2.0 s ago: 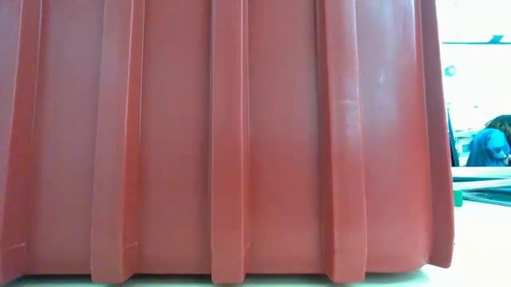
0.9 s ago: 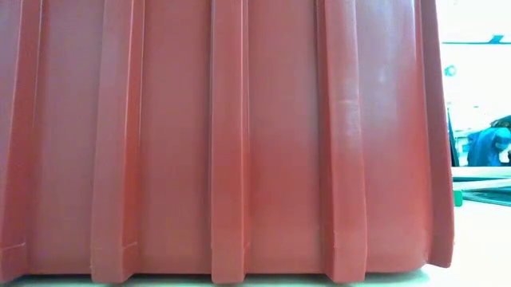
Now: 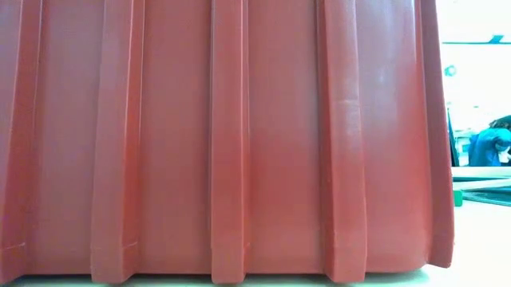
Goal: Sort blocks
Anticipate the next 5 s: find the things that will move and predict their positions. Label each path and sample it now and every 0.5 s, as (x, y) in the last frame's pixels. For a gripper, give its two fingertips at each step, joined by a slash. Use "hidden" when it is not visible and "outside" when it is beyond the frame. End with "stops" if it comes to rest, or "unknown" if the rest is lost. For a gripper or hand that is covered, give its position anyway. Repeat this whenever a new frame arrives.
red plastic bin: (222, 137) (222, 137) (222, 137) (222, 137) (222, 137) (222, 137) (222, 137) (214, 135) (207, 132) stops
green cylinder block: hidden hidden hidden hidden hidden (509, 181) (500, 199) (506, 212) hidden hidden hidden

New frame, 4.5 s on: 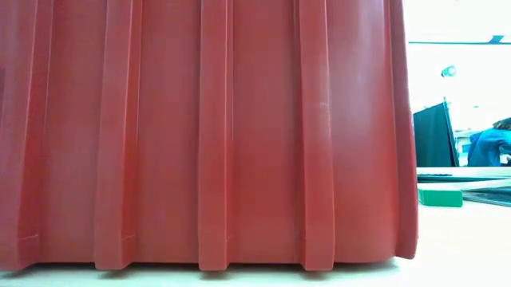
flat green plank block: (436, 197) (436, 197) (436, 197) (436, 197) (436, 197) (436, 197) (436, 197) (436, 197) (441, 197) (468, 196) (468, 196)

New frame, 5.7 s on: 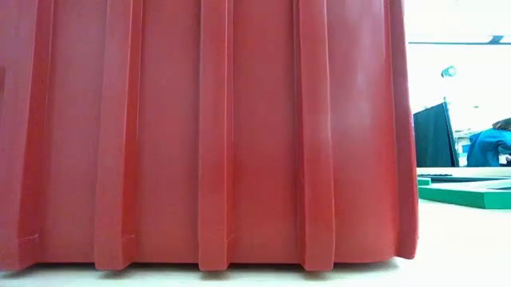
red plastic bin: (204, 131) (202, 131) (199, 131) (172, 131) (139, 131) (137, 131) stops
green cylinder block: hidden hidden hidden hidden hidden hidden hidden hidden hidden (416, 237) (299, 229)

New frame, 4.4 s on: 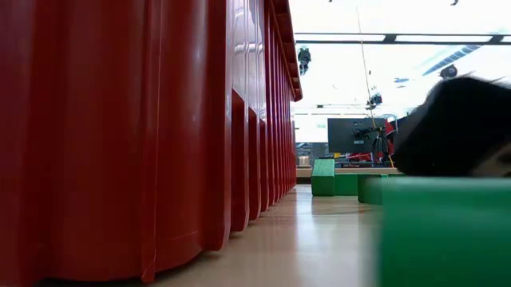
green cylinder block: (455, 239) (311, 230) (304, 229) (351, 228) (351, 215) (351, 203) (344, 195) (346, 188) stops
black robot gripper: outside outside (293, 121)/(306, 135) (295, 138)/(305, 153) (328, 188)/(339, 193) (362, 238)/(372, 233) (344, 226)/(352, 220) (337, 179)/(344, 175) outside outside outside

